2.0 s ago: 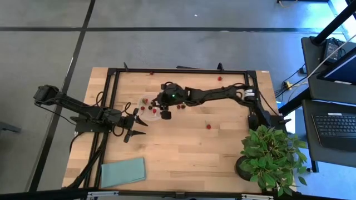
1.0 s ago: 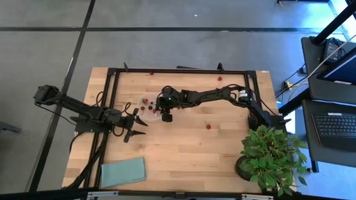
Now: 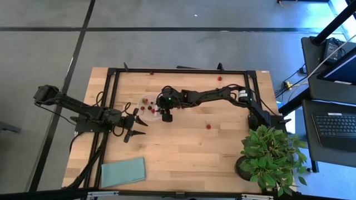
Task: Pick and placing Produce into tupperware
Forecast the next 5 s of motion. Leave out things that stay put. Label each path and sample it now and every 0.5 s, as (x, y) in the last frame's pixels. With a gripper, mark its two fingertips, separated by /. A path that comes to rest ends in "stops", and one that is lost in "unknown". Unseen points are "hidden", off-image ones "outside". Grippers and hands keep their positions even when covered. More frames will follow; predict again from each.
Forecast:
robot's right gripper: (156, 111)/(156, 104) (165, 110)/(164, 103) (178, 109)/(178, 102) (177, 109)/(177, 102) (178, 109)/(178, 103) (178, 109)/(178, 105) (178, 109)/(178, 106) (173, 106)/(173, 103) (161, 100)/(161, 97) (157, 106)/(157, 103) (157, 107)/(158, 104)

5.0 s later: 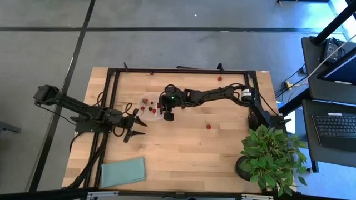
clear plastic container: (152, 107) (152, 107) (152, 107) (160, 111) (162, 111) stops
strawberry: (145, 101) (145, 101) (145, 100) (151, 107) (152, 109) (152, 109) (152, 109) (153, 108) (155, 106) (156, 105) (157, 104)
red cherry: (142, 108) (142, 108) (142, 107) (152, 116) (155, 118) (155, 118) (155, 118) (155, 117) (155, 116) (156, 114) (155, 112)
small dark berry: (150, 108) (150, 108) (150, 107) (163, 114) (169, 118) stops
red berry: (154, 111) (154, 111) (155, 111) (167, 113) (170, 113) stops
blueberry: (152, 103) (152, 103) (152, 102) (157, 107) (159, 108) (159, 108) (159, 108) (160, 107) (161, 106) stops
blackberry: (161, 110) (161, 110) (162, 110) hidden (173, 111) stops
red berry: hidden (159, 109) (159, 112) (169, 115) (171, 116) stops
robot's left gripper: (148, 127)/(146, 134) (148, 127)/(146, 134) (148, 127)/(146, 134) (148, 127)/(146, 134) (148, 127)/(146, 134) (146, 119)/(147, 125) (144, 110)/(147, 115) (144, 108)/(147, 112) (147, 99)/(151, 104) (152, 95)/(156, 100) (152, 95)/(156, 100)
robot's right gripper: (157, 107)/(158, 104) (157, 108)/(158, 104) (159, 109)/(159, 104) (169, 106)/(169, 100) (187, 104)/(186, 99) (186, 102)/(186, 97) (186, 102)/(186, 97) (186, 102)/(186, 97) (186, 103)/(185, 97) (183, 109)/(182, 104) (180, 113)/(179, 108)

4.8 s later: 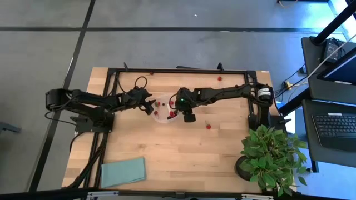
robot's left gripper: (152, 95)/(156, 100) (152, 95)/(156, 100) (155, 95)/(158, 101) (148, 95)/(150, 101) (144, 98)/(146, 104) stops
robot's right gripper: (181, 112)/(180, 106) (177, 115)/(176, 110) (178, 110)/(178, 105) (182, 105)/(182, 100) (183, 107)/(183, 101) (182, 109)/(182, 104) (182, 110)/(182, 106) (183, 108)/(184, 104) (175, 98)/(175, 95) (165, 106)/(164, 103) (166, 110)/(166, 106)

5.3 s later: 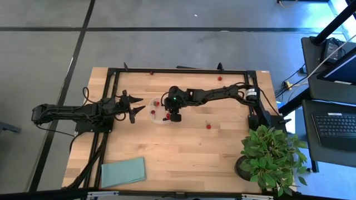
robot's right gripper: (166, 110)/(166, 106) (168, 108)/(168, 102) (183, 95)/(183, 90) (186, 90)/(187, 85) (185, 92)/(185, 83) (186, 98)/(187, 90) (187, 99)/(187, 91) (187, 97)/(187, 94) (190, 90)/(191, 86) (178, 93)/(179, 90) (164, 103)/(163, 99)

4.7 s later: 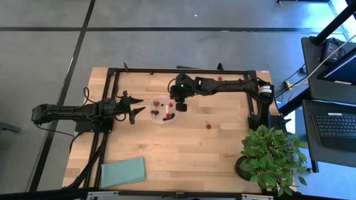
blackberry: hidden (164, 103) (165, 109) stops
robot's right gripper: (171, 98)/(171, 94) (163, 106)/(163, 102) (164, 112)/(164, 108) (164, 112)/(163, 108) (164, 113)/(164, 108) (167, 112)/(166, 105) (190, 118)/(190, 111) (209, 129)/(211, 122) stops

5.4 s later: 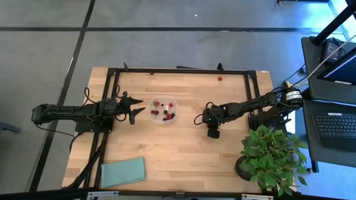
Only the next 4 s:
red cherry: (209, 127) hidden (171, 110) (164, 110) hidden hidden hidden hidden (160, 116)
robot's right gripper: (209, 127)/(209, 124) (206, 127)/(206, 123) (177, 116)/(177, 112) (162, 110)/(162, 106) (160, 115)/(159, 111) stops

